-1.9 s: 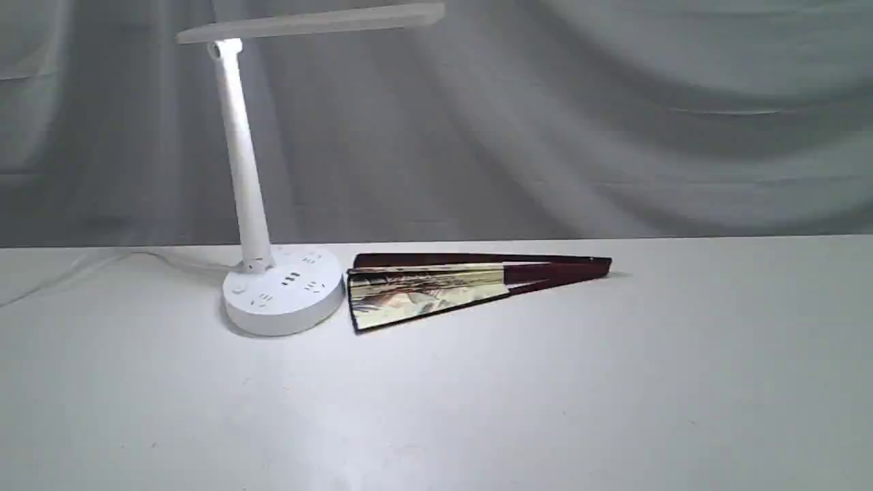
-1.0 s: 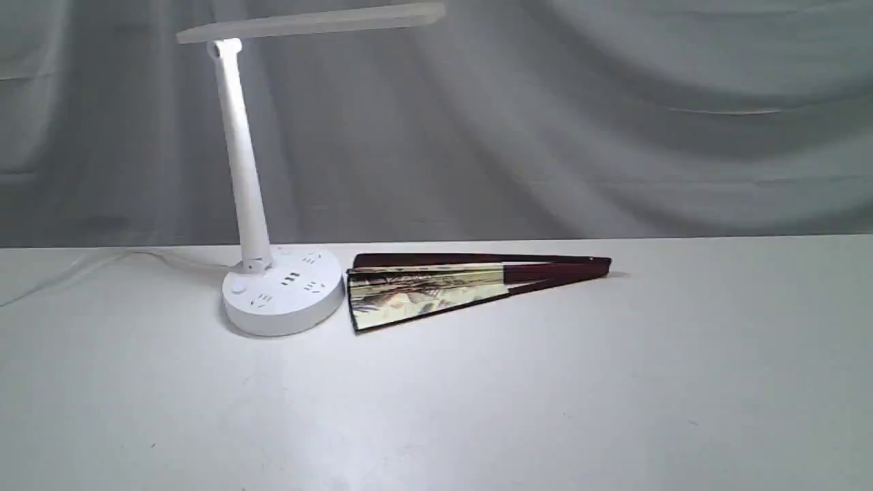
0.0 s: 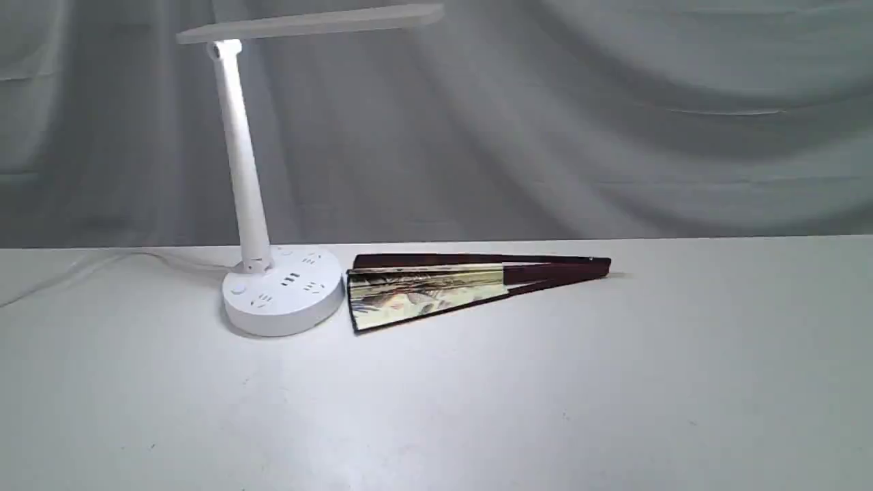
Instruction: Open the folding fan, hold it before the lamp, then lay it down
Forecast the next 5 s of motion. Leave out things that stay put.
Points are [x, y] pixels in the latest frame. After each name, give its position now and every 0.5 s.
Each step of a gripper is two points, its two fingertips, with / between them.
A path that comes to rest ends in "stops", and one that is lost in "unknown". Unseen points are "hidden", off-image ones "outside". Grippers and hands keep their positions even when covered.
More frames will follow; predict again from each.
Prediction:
robot's left gripper: outside outside [15, 195]/[15, 195] [80, 284]/[81, 284] [84, 342]/[85, 342] [144, 356]/[144, 356] [147, 379]/[147, 379] [153, 412]/[153, 412] stops
robot's right gripper: outside outside [831, 162]/[831, 162] [777, 272]/[777, 272] [669, 333]/[669, 333] [582, 311]/[582, 311] [503, 294]/[503, 294] [484, 289]/[484, 289] [486, 293]/[486, 293] [511, 258]/[511, 258] [566, 232]/[566, 232]

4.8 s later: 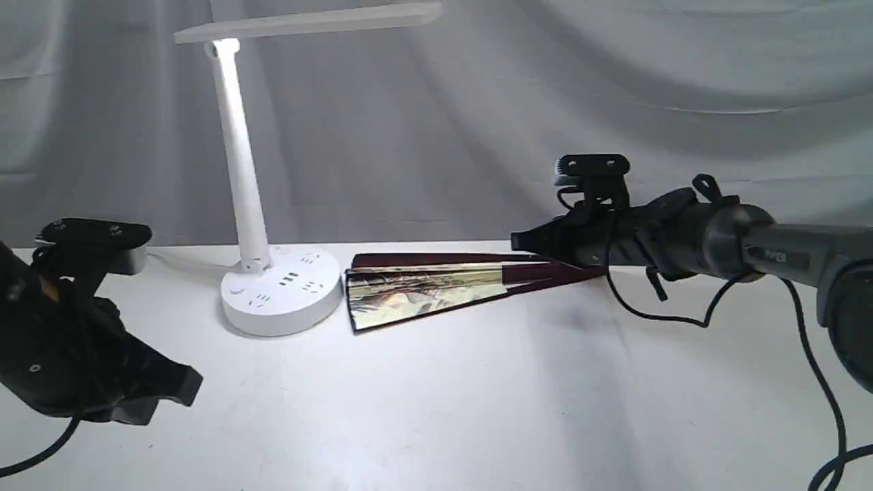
painted folding fan: [457, 284] [457, 284] [457, 284] [457, 284] [457, 285] [457, 286] [458, 296] [458, 311] stops
robot's right gripper: [548, 240]/[548, 240] [566, 246]/[566, 246] [556, 253]/[556, 253] [554, 223]/[554, 223] [567, 227]/[567, 227] [569, 251]/[569, 251] [569, 284]/[569, 284] [570, 319]/[570, 319] [517, 327]/[517, 327] [500, 328]/[500, 328] [506, 238]/[527, 247]

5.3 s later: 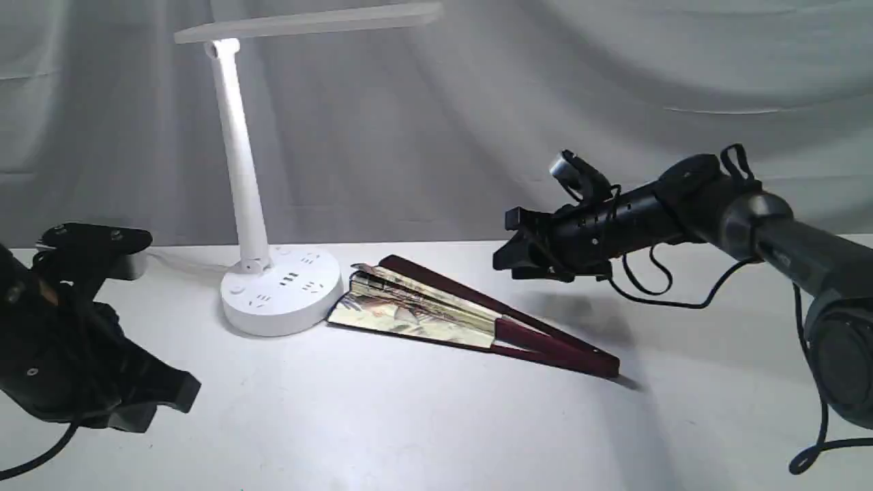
painted folding fan: [457, 316] [457, 316] [453, 316] [470, 297] [487, 277] [497, 262] [493, 240] [498, 226] [506, 245] [533, 262] [537, 291]
robot's left gripper: [150, 421]/[150, 421] [151, 417]/[151, 417] [151, 417]/[151, 417] [151, 417]/[151, 417] [160, 392]/[160, 392] [201, 344]/[201, 344] [204, 334]/[204, 334] [204, 333]/[204, 333] [204, 332]/[204, 332] [204, 342]/[204, 342] [253, 378]/[254, 378]
robot's right gripper: [492, 263]/[511, 272] [466, 294]/[484, 303] [462, 297]/[469, 303] [485, 292]/[489, 296] [516, 252]/[517, 256] [513, 236]/[514, 241] [512, 216]/[512, 222] [514, 204]/[515, 209] [521, 212]/[522, 217] [547, 224]/[549, 230] [554, 253]/[556, 258]

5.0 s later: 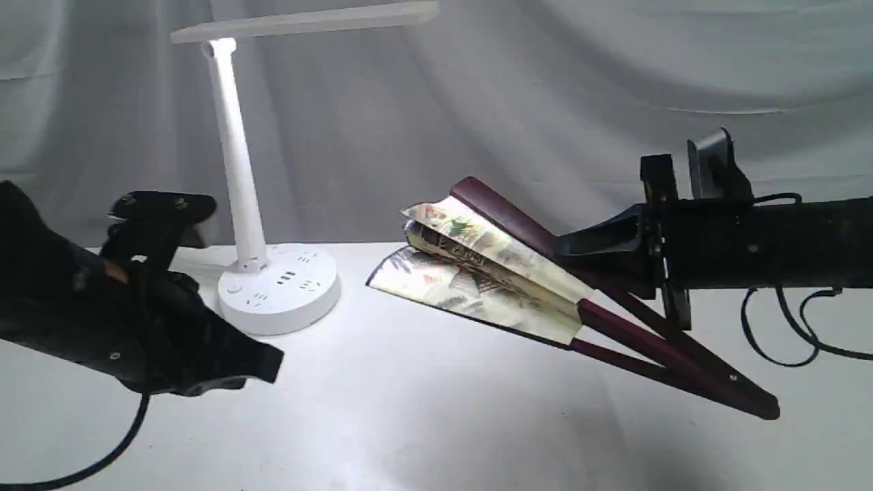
painted folding fan: [537, 291] [543, 296] [543, 296] [543, 296] [543, 296] [543, 296] [540, 295] [533, 296] [567, 320] [552, 322] [527, 309]
robot's left gripper: [253, 378]/[254, 378] [321, 375]/[321, 375] [299, 322]/[299, 322] [366, 359]/[396, 332] [425, 343]/[430, 300] [441, 322]/[441, 278] [451, 297]/[450, 272] [450, 277]/[450, 275] [480, 285]/[480, 283] [478, 280]/[478, 278] [470, 252]/[470, 250]
robot's right gripper: [554, 253]/[556, 258] [558, 255]/[560, 261] [558, 255]/[560, 261] [558, 255]/[560, 260] [558, 255]/[560, 260] [558, 255]/[560, 260] [558, 255]/[560, 260] [550, 257]/[553, 264] [546, 257]/[555, 277] stops

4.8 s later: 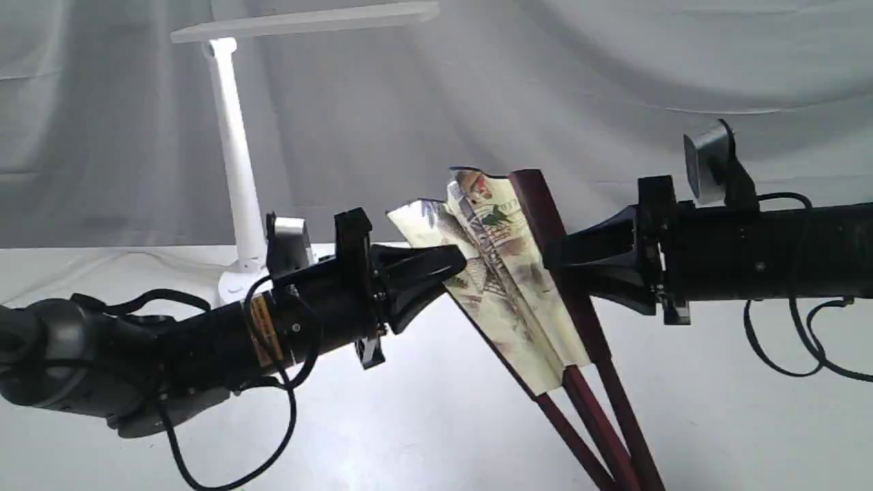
painted folding fan: [528, 314] [527, 303] [498, 315] [497, 319] [497, 324] [496, 326] [498, 315] [516, 296] [537, 280] [551, 259] [562, 241]
robot's left gripper: [467, 260]/[467, 258] [465, 249]/[465, 247] [443, 254]/[443, 253] [446, 263]/[446, 262] [448, 270]/[448, 269] [448, 273]/[448, 272] [443, 262]/[443, 261] [434, 247]/[434, 245] [412, 247]/[412, 245] [376, 224]/[375, 222] [367, 222]/[366, 220]
robot's right gripper: [542, 256]/[550, 275] [543, 251]/[551, 268] [537, 266]/[543, 285] [523, 268]/[529, 286] [509, 273]/[516, 290] [509, 274]/[511, 279] [514, 262]/[516, 266] [561, 246]/[562, 250] [634, 229]/[635, 235] [686, 221]/[687, 227] [730, 231]/[730, 239]

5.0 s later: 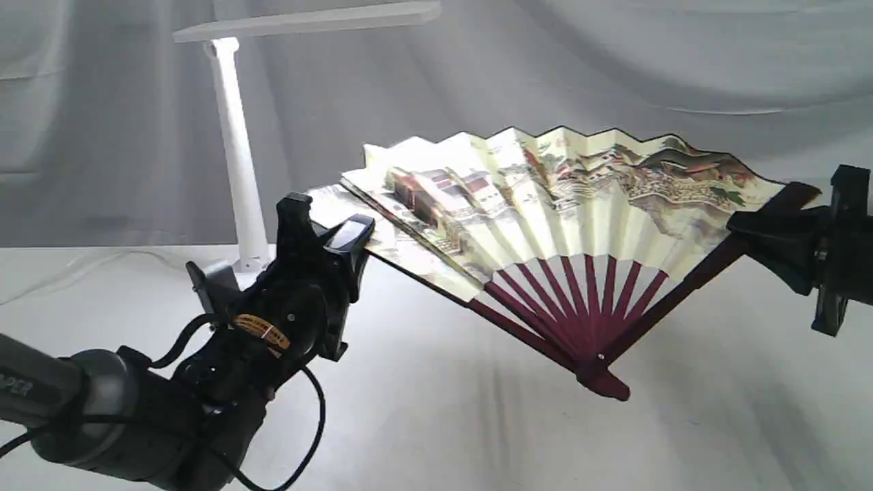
painted folding fan: [562, 241] [567, 240] [572, 239] [576, 238] [578, 233] [570, 228] [535, 221] [485, 195] [438, 168] [414, 147] [402, 118]
robot's left gripper: [367, 222]/[366, 220] [350, 223]/[349, 220] [355, 227]/[354, 225] [354, 228]/[353, 225] [351, 229]/[350, 226] [341, 219]/[340, 216] [297, 221]/[296, 218] [224, 218]/[222, 215] [164, 199]/[162, 196] [136, 187]/[134, 184] [131, 180]/[128, 177]
robot's right gripper: [730, 231]/[730, 239] [777, 251]/[776, 261] [795, 266]/[794, 276] [810, 266]/[809, 276] [817, 268]/[815, 278] [815, 268]/[813, 279] [769, 253]/[768, 264] [726, 211]/[725, 221] [690, 179]/[690, 190] [659, 138]/[660, 150] [664, 120]/[664, 131]

